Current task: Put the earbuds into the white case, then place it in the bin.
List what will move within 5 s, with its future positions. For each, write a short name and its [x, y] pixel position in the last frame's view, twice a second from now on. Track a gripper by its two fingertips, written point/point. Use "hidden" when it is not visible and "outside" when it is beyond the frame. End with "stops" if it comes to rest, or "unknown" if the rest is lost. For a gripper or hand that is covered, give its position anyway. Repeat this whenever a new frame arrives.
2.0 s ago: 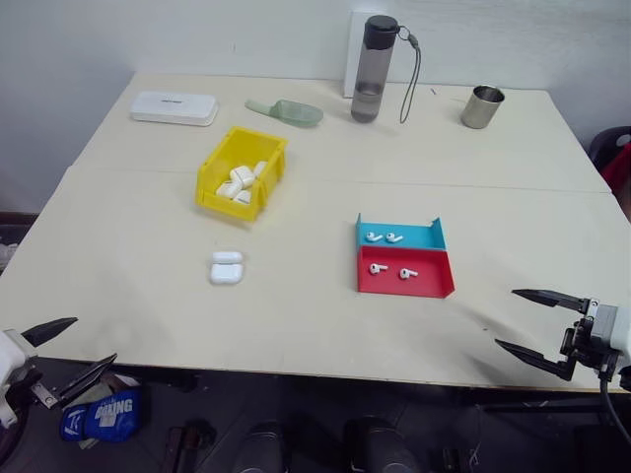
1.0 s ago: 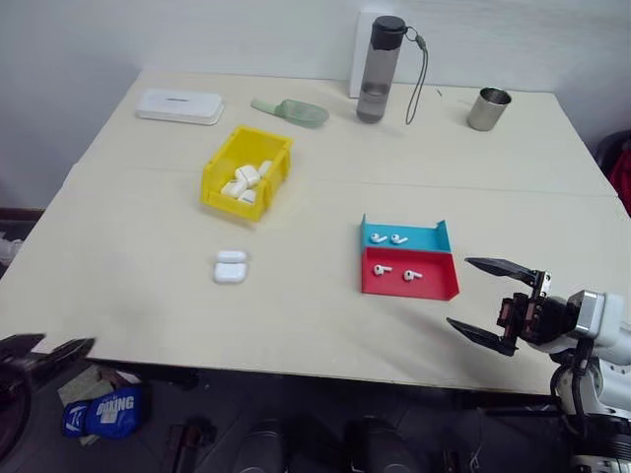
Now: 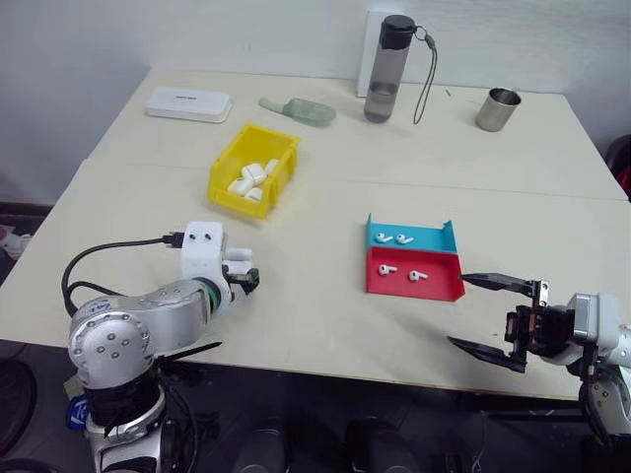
white earbud charging case: [237, 264] [240, 263] [241, 263] [237, 261] [251, 258] [298, 283] [304, 294] [304, 296] [306, 301] stops
left gripper: [215, 274]/[256, 271] [219, 273]/[257, 270] [222, 272]/[258, 269] [223, 267]/[252, 272] [245, 251]/[267, 285] [294, 269]/[313, 312] [300, 278]/[319, 324] [300, 280]/[320, 325] [301, 285]/[321, 330] stops
right gripper: [459, 277]/[447, 337] [457, 269]/[442, 329] [453, 266]/[439, 328] [462, 269]/[448, 329] [491, 284]/[474, 341] [491, 296]/[469, 348] [452, 257]/[438, 305] [422, 254]/[414, 294] [419, 258]/[414, 287] [413, 261]/[409, 284] [415, 263]/[412, 282]

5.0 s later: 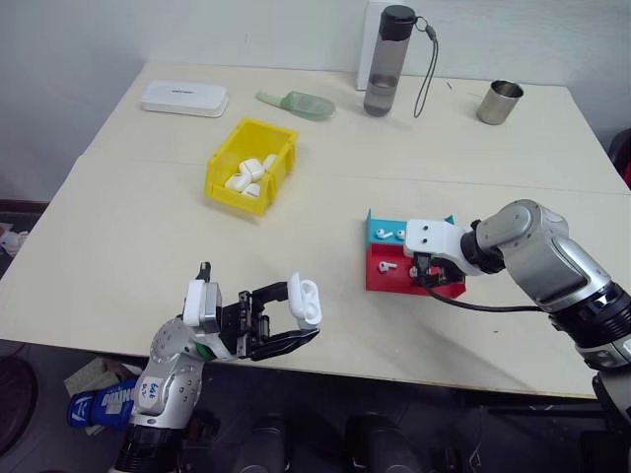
white earbud charging case: [305, 302] [304, 303] [303, 303] [303, 288] [306, 241] [309, 235] [311, 240] [311, 248] [318, 255] stops
white earbud: [417, 272] [417, 273] [418, 273] [408, 247] [356, 201] [331, 213] [328, 219] [317, 219] [322, 227] [335, 229] [334, 233]
left gripper: [300, 287]/[319, 330] [299, 288]/[319, 331] [298, 288]/[318, 332] [298, 274]/[319, 318] [298, 235]/[322, 275] [300, 230]/[326, 271] [302, 235]/[329, 277] [302, 241]/[329, 284] [309, 245]/[336, 291] stops
right gripper: [415, 263]/[412, 282] [416, 268]/[414, 279] [417, 269]/[415, 278] [405, 239]/[401, 252] [349, 186]/[347, 207] [324, 198]/[321, 220] [321, 204]/[318, 227] [310, 204]/[308, 226] [314, 212]/[313, 234] [328, 215]/[327, 236] [327, 219]/[326, 241]

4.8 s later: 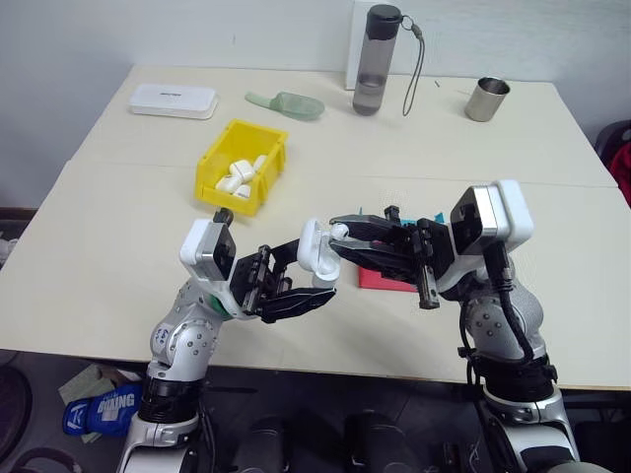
white earbud charging case: [319, 254] [315, 253] [315, 255] [315, 254] [287, 270] [284, 275] [284, 273] [285, 271] [287, 271] [286, 269] [284, 267]
white earbud: [336, 235] [330, 232] [326, 232] [325, 239] [294, 257] [290, 262] [290, 260] [291, 258] [292, 258] [290, 256] [288, 254]
white earbud: hidden hidden hidden [398, 233] [401, 235] [396, 235] [394, 235] [392, 234] [387, 231] stops
left gripper: [311, 243]/[336, 290] [307, 242]/[332, 290] [307, 245]/[331, 291] [307, 243]/[333, 290] [281, 258]/[305, 302] [278, 263]/[303, 306] [278, 261]/[304, 304] [279, 259]/[306, 301] [281, 259]/[307, 300] [278, 257]/[305, 298] [276, 255]/[303, 296]
right gripper: [330, 221]/[328, 242] [322, 217]/[321, 238] [318, 218]/[317, 238] [325, 209]/[328, 275] [489, 257]/[470, 304] [471, 205]/[450, 249] [423, 189]/[416, 232] [395, 200]/[397, 232] [383, 219]/[385, 236] [382, 222]/[384, 236] [381, 225]/[382, 236]

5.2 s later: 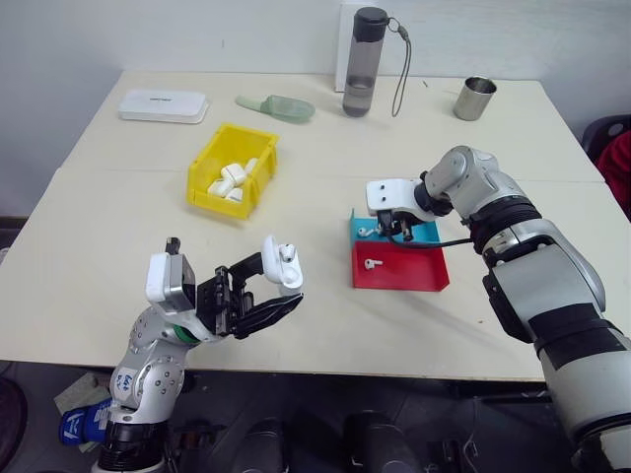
white earbud charging case: [283, 266] [285, 253] [287, 236] [299, 228] [305, 229] [307, 231] [305, 228] [306, 243] [338, 288] [332, 276] [220, 149]
white earbud: [287, 253] [289, 241] [292, 225] [305, 215] [311, 215] [312, 218] [310, 215] [304, 222] hidden hidden hidden
white earbud: [384, 231] [378, 197] [372, 155] [333, 200] [314, 224] [315, 230] [317, 235] [309, 241] hidden hidden hidden
left gripper: [275, 254]/[303, 295] [277, 243]/[306, 281] [279, 229]/[309, 265] [291, 220]/[319, 257] [297, 221]/[326, 259] [299, 223]/[327, 259] [297, 220]/[324, 254] [299, 231]/[323, 270] [335, 266]/[342, 307] [328, 257]/[337, 299] [207, 147]/[238, 163]
right gripper: [381, 226]/[382, 236] [377, 189]/[375, 200] [372, 144]/[368, 155] [333, 189]/[327, 202] [314, 212]/[309, 227] [317, 217]/[311, 233] [315, 220]/[315, 243] [371, 236]/[377, 267] [333, 269]/[332, 276] [373, 282]/[371, 288] [482, 193]/[441, 234]

